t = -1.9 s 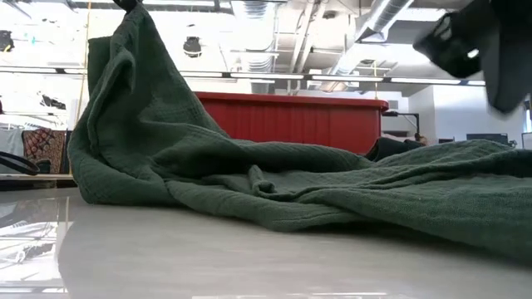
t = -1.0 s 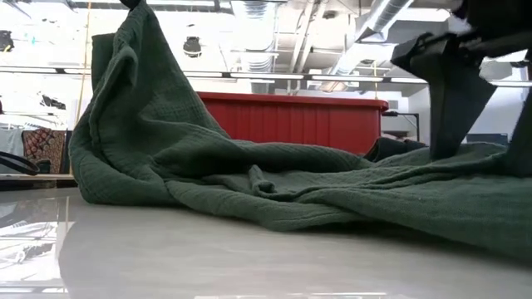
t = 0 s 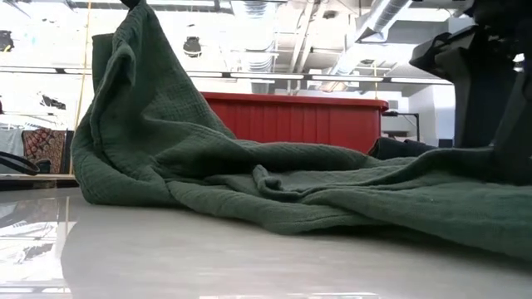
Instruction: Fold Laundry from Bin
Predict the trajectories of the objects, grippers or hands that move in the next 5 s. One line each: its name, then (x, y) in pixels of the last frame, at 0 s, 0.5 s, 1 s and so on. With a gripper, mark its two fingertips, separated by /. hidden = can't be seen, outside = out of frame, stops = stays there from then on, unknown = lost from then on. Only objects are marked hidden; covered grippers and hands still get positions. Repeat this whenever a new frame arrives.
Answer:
green shirt: (269, 162) (269, 161) (269, 160) (269, 159) (312, 129) (309, 79) (266, 79) (275, 49) (239, 55) (244, 124) (276, 165)
right gripper: (470, 181)/(495, 186) (459, 175)/(478, 179) (447, 168)/(461, 172) (436, 162)/(445, 164) (465, 29)/(474, 32) outside outside outside outside outside outside

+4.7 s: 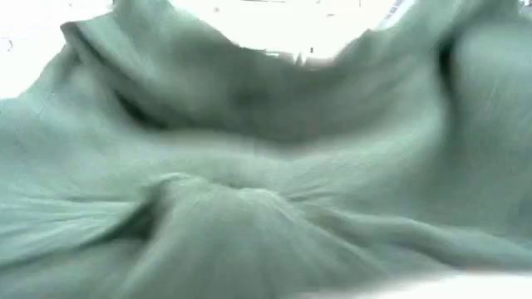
green shirt: (266, 162) (283, 167) (299, 171) (316, 176) (317, 178) (319, 181) (320, 183) (320, 183) (320, 184) (320, 184) (313, 163)
left gripper: outside outside outside (138, 159)/(143, 158) (127, 142)/(125, 135) (117, 124)/(107, 112) (101, 115)/(81, 99) (63, 150)/(27, 141) (15, 208)/(0, 204) (3, 205)/(0, 203) (26, 150)/(29, 147)

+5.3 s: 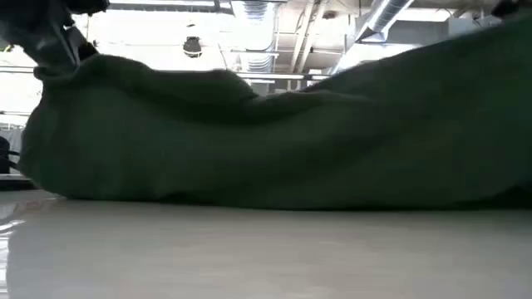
green shirt: (303, 135) (283, 108) (294, 124) (305, 140) (312, 154) (312, 166) (318, 175) (320, 177) (320, 177) (317, 180) (316, 180)
left gripper: (65, 81)/(72, 78) (10, 65)/(17, 61) (56, 81)/(62, 78) (103, 98)/(108, 95) (134, 118)/(139, 116) (142, 144)/(146, 141) (141, 141)/(144, 137) (98, 159)/(106, 153) (72, 184)/(83, 178) (14, 184)/(16, 179) (0, 181)/(0, 177)
right gripper: outside outside outside outside (516, 81)/(519, 80) (482, 110)/(486, 109) (471, 124)/(477, 122) (452, 87)/(456, 83) (410, 83)/(415, 80) (494, 98)/(507, 99) (521, 116)/(530, 120)

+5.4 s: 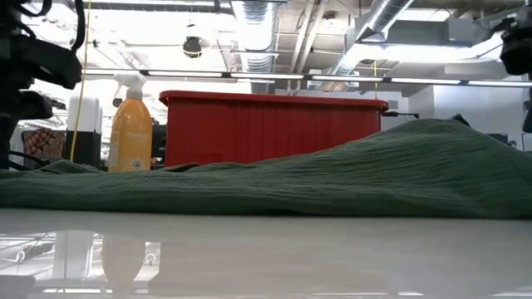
green shirt: (316, 180) (316, 180) (316, 180) (316, 176) (316, 170) (308, 152) (313, 155) (289, 154) (264, 163) (242, 174) (233, 179)
left gripper: (0, 179)/(0, 176) (0, 178)/(4, 176) (0, 178)/(8, 175) (87, 164)/(95, 159) (195, 148)/(203, 138) (263, 165)/(271, 158) (287, 129)/(295, 123) (217, 37)/(222, 30) (191, 38)/(196, 31) (182, 63)/(187, 58) (179, 115)/(185, 111)
right gripper: (525, 131)/(530, 137) (508, 134)/(523, 143) (490, 137)/(513, 148) (478, 98)/(497, 108) (468, 50)/(480, 56) outside outside outside outside (349, 48)/(370, 50) (373, 39)/(388, 54)

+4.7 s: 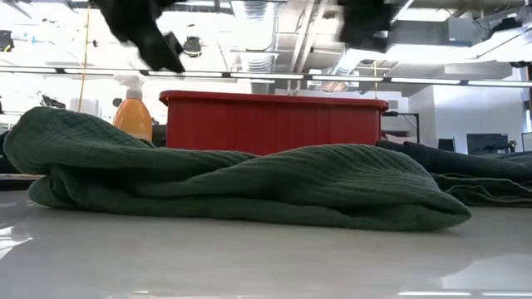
green shirt: (233, 179) (233, 179) (235, 180) (232, 178) (226, 175) (222, 175) (236, 146) (296, 103) (413, 93) (399, 102) (384, 105)
left gripper: (179, 73)/(183, 69) (179, 142)/(186, 138) (190, 164)/(196, 161) (203, 150)/(208, 147) (212, 137)/(217, 134) (218, 125)/(221, 121) (233, 65)/(238, 59) (229, 37)/(234, 32) outside outside (287, 42)/(291, 33)
right gripper: (349, 48)/(370, 50) (389, 33)/(401, 58) (408, 36)/(415, 67) (397, 81)/(417, 118) (367, 135)/(403, 184) (307, 134)/(339, 179) (307, 83)/(317, 94) (312, 0)/(320, 4) outside outside outside

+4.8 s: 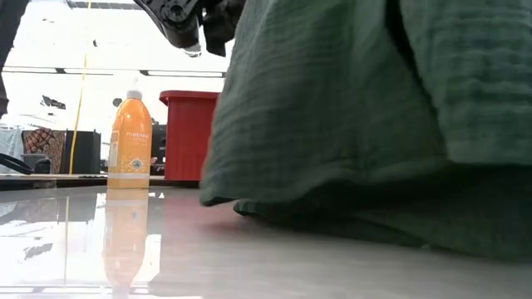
green shirt: (391, 108) (374, 100) (370, 100) (362, 96) (357, 77) (342, 67) (310, 78) (261, 97) (282, 126) (352, 135) (368, 133)
left gripper: (287, 42)/(291, 33) outside outside outside outside outside outside outside (309, 35)/(314, 29) (397, 61)/(402, 55) (431, 63)/(436, 56)

